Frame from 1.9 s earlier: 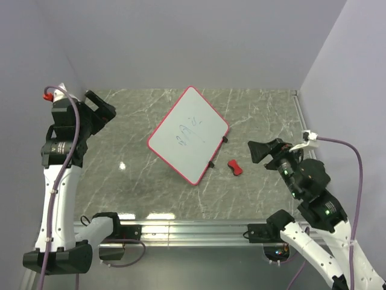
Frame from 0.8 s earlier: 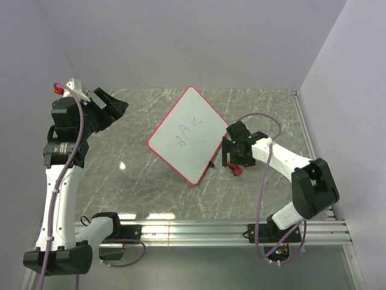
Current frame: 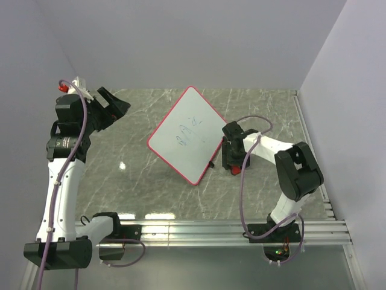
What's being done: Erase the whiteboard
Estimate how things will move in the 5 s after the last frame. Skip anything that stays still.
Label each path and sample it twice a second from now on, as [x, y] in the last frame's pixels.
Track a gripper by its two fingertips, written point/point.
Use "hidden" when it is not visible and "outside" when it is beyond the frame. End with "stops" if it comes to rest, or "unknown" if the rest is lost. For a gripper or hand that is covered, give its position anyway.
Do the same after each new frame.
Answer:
red bone-shaped eraser: [234, 167] [234, 167] [235, 168] [233, 161] [215, 138] [197, 122] [190, 123] [186, 127] [193, 138] [200, 144] [188, 116]
robot's left gripper: [112, 115]/[128, 104] [114, 113]/[130, 102] [115, 114]/[130, 103] [113, 115]/[129, 103] [134, 112]/[148, 103] [168, 116]/[178, 113] [173, 112]/[174, 112] stops
robot's right gripper: [227, 168]/[240, 168] [227, 165]/[238, 165] [229, 167]/[239, 167] [233, 167]/[234, 167] [217, 126]/[220, 127] [193, 122]/[195, 123] [183, 108]/[185, 110] [180, 124]/[182, 126] [191, 136]/[194, 137] [199, 143]/[202, 144] [185, 111]/[188, 112]

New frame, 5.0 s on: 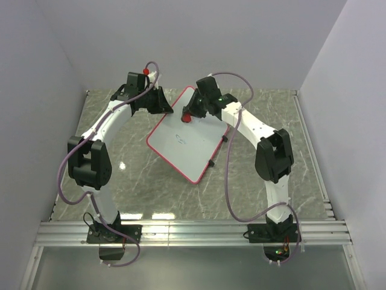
red bone-shaped eraser: [186, 115] [206, 127] [207, 121] [198, 115] [204, 133] [208, 144] [189, 141] [173, 138] [178, 142] [196, 150] [189, 129]
robot's right gripper: [185, 111]/[188, 113] [205, 124]/[207, 125] [211, 123]/[214, 125] [192, 105]/[195, 108] [205, 133]/[207, 135] [206, 142]/[209, 144] [174, 134]/[178, 136] [172, 135]/[175, 137] [178, 141]/[181, 143] [198, 148]/[201, 150] [192, 132]/[195, 134]

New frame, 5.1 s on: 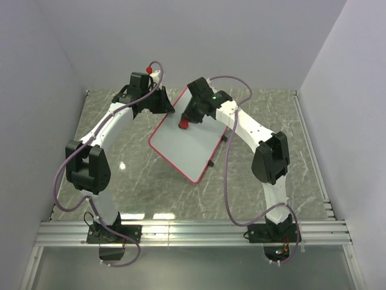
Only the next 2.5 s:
red bone-shaped eraser: [185, 121] [185, 143] [200, 158] [230, 168] [259, 179] [260, 179]
robot's left gripper: [173, 110]/[174, 110] [172, 112]/[173, 112] [173, 112]/[174, 111] [170, 114]/[179, 113] [160, 111]/[174, 110] [123, 108]/[142, 104]
robot's right gripper: [183, 118]/[186, 120] [180, 129]/[183, 131] [198, 152]/[201, 153] [239, 152]/[242, 154] [233, 154]/[251, 162] [252, 137]/[269, 142]

